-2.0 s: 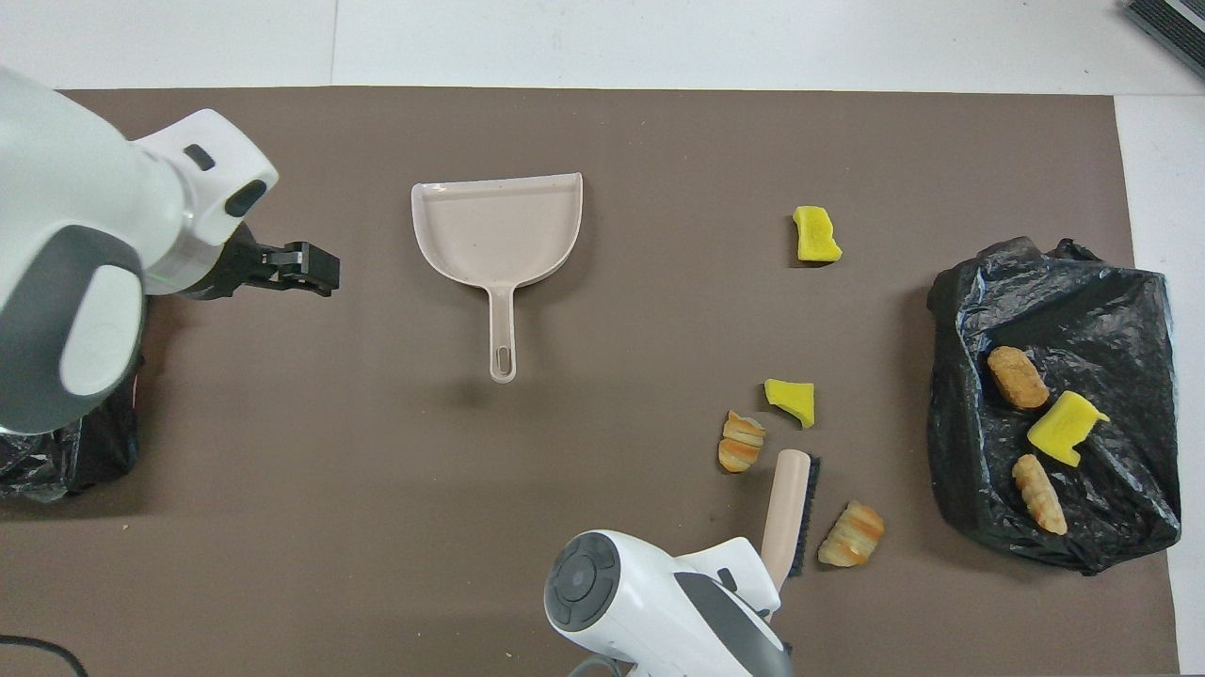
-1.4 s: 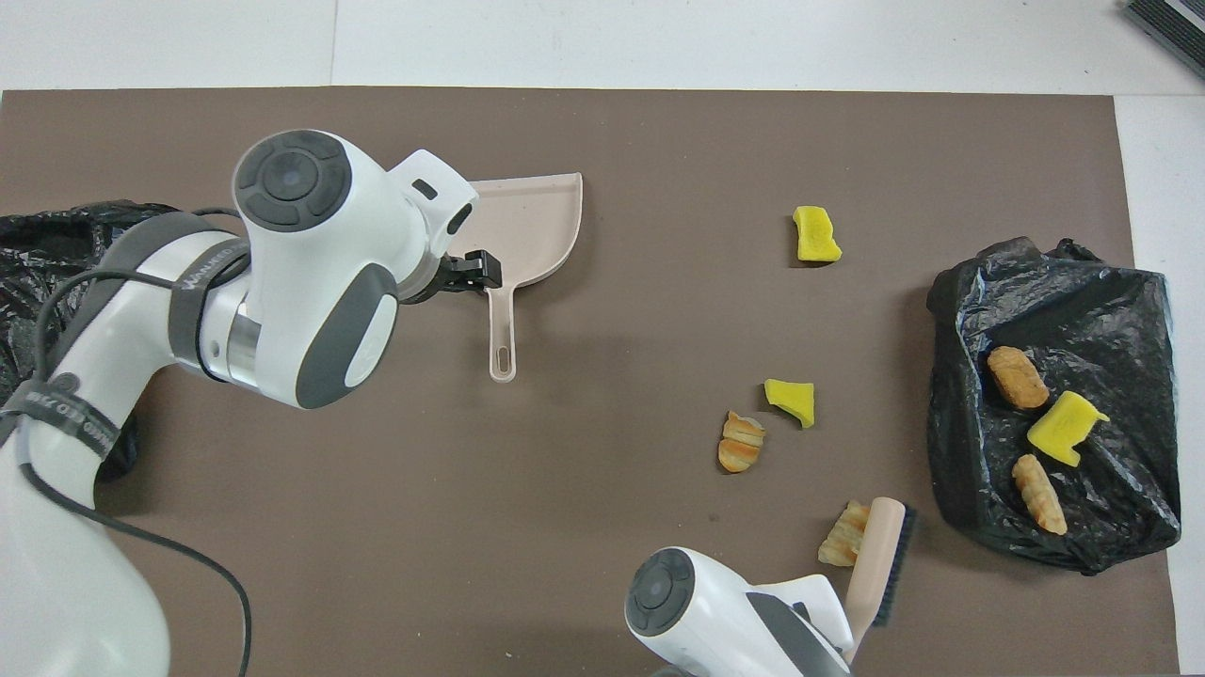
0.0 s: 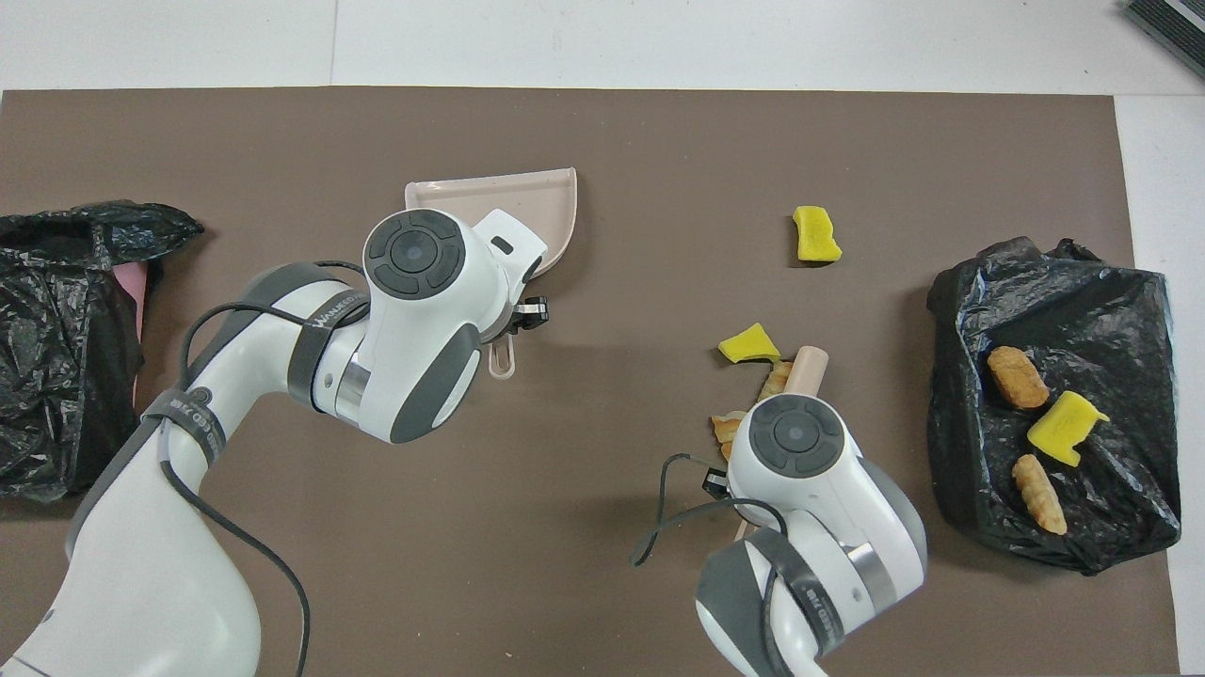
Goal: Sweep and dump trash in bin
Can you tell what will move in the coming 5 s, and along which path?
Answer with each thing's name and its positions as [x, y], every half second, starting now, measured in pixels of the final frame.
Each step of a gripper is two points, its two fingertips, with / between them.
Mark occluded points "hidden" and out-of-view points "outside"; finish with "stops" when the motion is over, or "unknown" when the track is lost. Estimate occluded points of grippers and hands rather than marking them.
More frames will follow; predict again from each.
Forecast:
beige dustpan: [493, 239] [446, 204] [409, 185] [422, 207] [435, 245] [464, 302] [508, 347] [523, 356] [526, 358] [537, 365] [553, 392]
beige hand brush: [783, 436] [713, 407] [746, 313] [836, 271] [855, 268] [773, 307] [690, 339] [641, 356] [612, 370] [718, 393] [723, 440]
yellow sponge wedge: [749, 344] [657, 317] [621, 312] [619, 312] [619, 312] [619, 312] [596, 320] [555, 330] [518, 339] [526, 343] [542, 366]
yellow sponge chunk: [815, 235] [815, 235] [815, 235] [815, 235] [807, 238] [735, 270] [650, 301] [598, 320] [558, 337] [568, 341] [584, 367]
striped bread piece: [732, 434] [694, 442] [693, 442] [693, 442] [693, 442] [693, 442] hidden hidden hidden hidden [680, 444]
striped bread piece: [774, 391] [689, 358] [671, 350] [670, 350] [670, 350] [670, 350] [650, 360] [611, 385] [575, 412] [584, 416] [598, 440]
robot's left gripper: [511, 322]/[488, 325] [445, 287]/[421, 287] [355, 269]/[332, 262] [339, 272]/[321, 257] [324, 283]/[316, 261] [348, 306]/[348, 282] [399, 362]/[398, 339] [419, 390]/[415, 366] [422, 389]/[418, 366] [432, 392]/[429, 368] [443, 411]/[441, 388]
robot's right gripper: [766, 516]/[747, 508] [707, 490]/[689, 485] [750, 409]/[730, 408] [900, 342]/[878, 344] [888, 334]/[868, 338] [804, 376]/[785, 381] [726, 408]/[707, 412] [645, 447]/[626, 450] [631, 454]/[610, 457] [739, 507]/[716, 509] [777, 532]/[757, 530]

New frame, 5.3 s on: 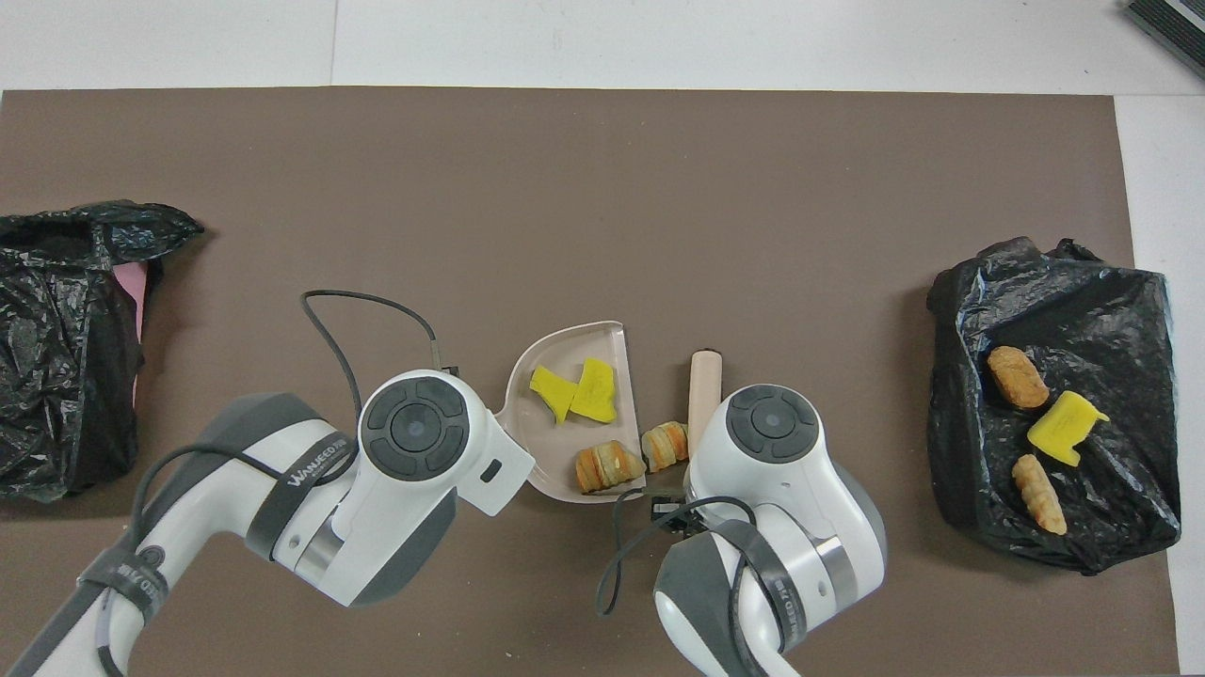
beige dustpan: [563, 416] [565, 423] [542, 384] [508, 346] [453, 302] [337, 255] [191, 262] [62, 289] [8, 320] hidden hidden
beige hand brush: [702, 446] [638, 422] [613, 398] [619, 416] [610, 458] [565, 531] [544, 553] stops
yellow sponge wedge: [554, 389] [541, 397] [524, 363] [486, 326] [425, 283] [306, 240] [165, 246] [39, 272] hidden hidden hidden
yellow sponge chunk: [595, 391] [580, 399] [564, 365] [526, 326] [467, 282] [352, 237] [209, 242] [71, 270] hidden hidden hidden
striped bread piece: [665, 446] [615, 438] [599, 401] [569, 364] [515, 322] [401, 280] [255, 289] [119, 318] [48, 346] [53, 361] [64, 365]
striped bread piece: [608, 464] [579, 477] [569, 437] [533, 400] [474, 359] [356, 318] [212, 329] [73, 358] hidden hidden [28, 355]
robot's left gripper: [456, 437]/[454, 413] [458, 450]/[455, 427] [444, 419]/[439, 396] [408, 385]/[402, 363] [346, 339]/[340, 316] [196, 298]/[191, 273] [46, 307]/[42, 281] outside outside outside outside
robot's right gripper: [715, 531]/[695, 530] [648, 509]/[628, 508] [618, 489]/[598, 488] [638, 498]/[616, 497] [628, 554]/[606, 555] [581, 637]/[559, 639] [556, 645]/[536, 646] [563, 645]/[535, 646] [571, 598]/[529, 596] [678, 520]/[609, 507] [845, 421]/[756, 417]

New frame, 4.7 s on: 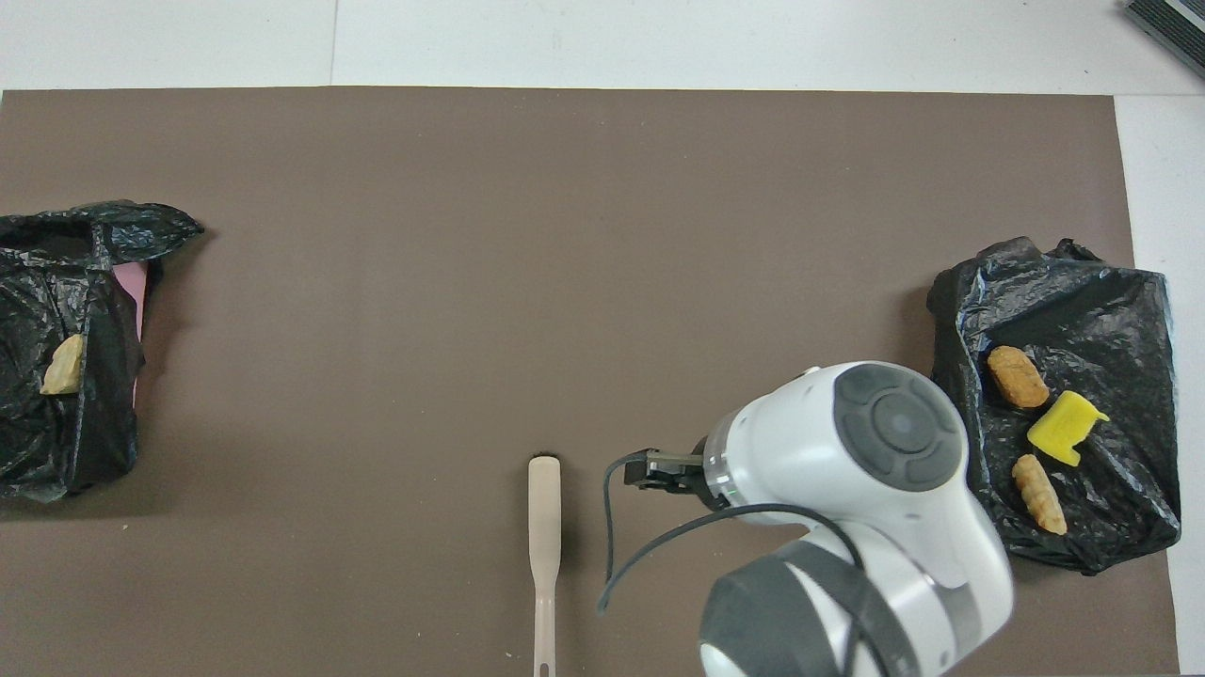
beige dustpan: hidden hidden hidden hidden [13, 288] [86, 260] [194, 241] [354, 244] [487, 275] [534, 282] [547, 289]
robot's left gripper: outside outside outside outside outside outside [88, 346]/[60, 329] [309, 361]/[280, 354] [478, 386]/[452, 383] [531, 376]/[507, 375] [548, 381]/[525, 380]
robot's right gripper: [735, 485]/[653, 474] [907, 401]/[813, 397] [1042, 351]/[930, 342] [1075, 337]/[962, 324] [1106, 331]/[993, 322] [1124, 344]/[1011, 334] [1129, 359]/[1016, 350] stops

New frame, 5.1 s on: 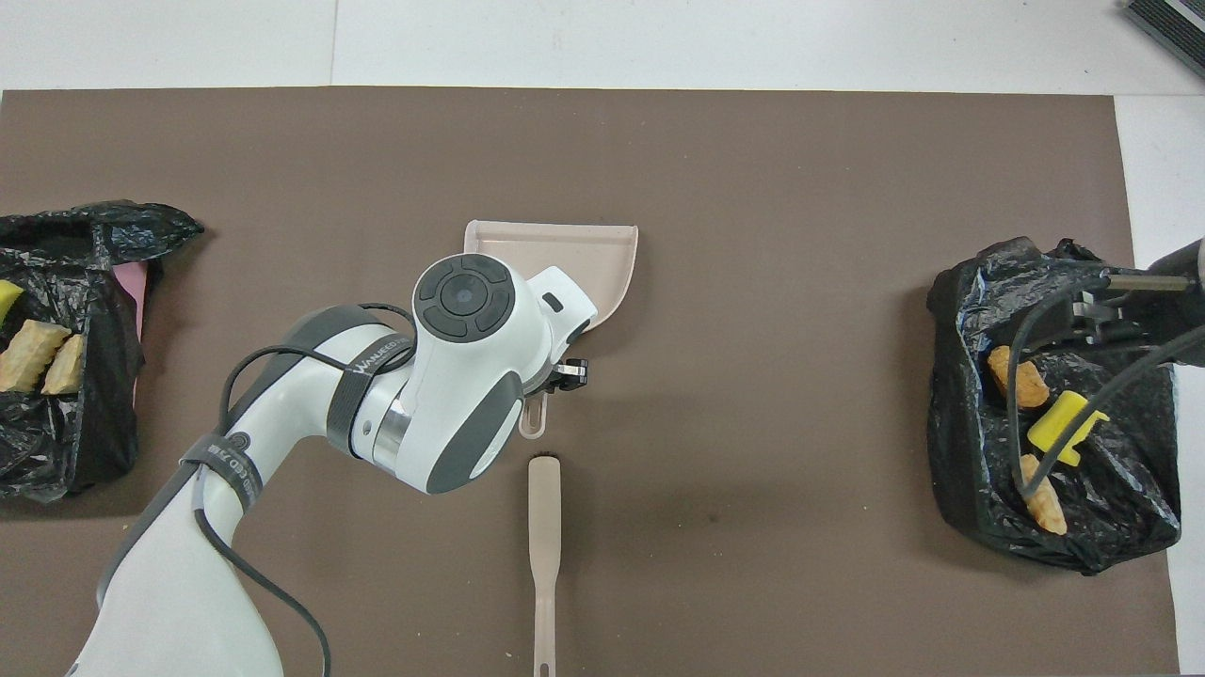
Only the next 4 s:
robot's left gripper: [548, 381]/[524, 380] [543, 352]/[471, 353] [454, 290]/[381, 305] [344, 258]/[264, 269] [243, 258]/[158, 264] [191, 282]/[98, 288] [138, 311]/[34, 319] [122, 328]/[13, 335] [122, 322]/[14, 329]

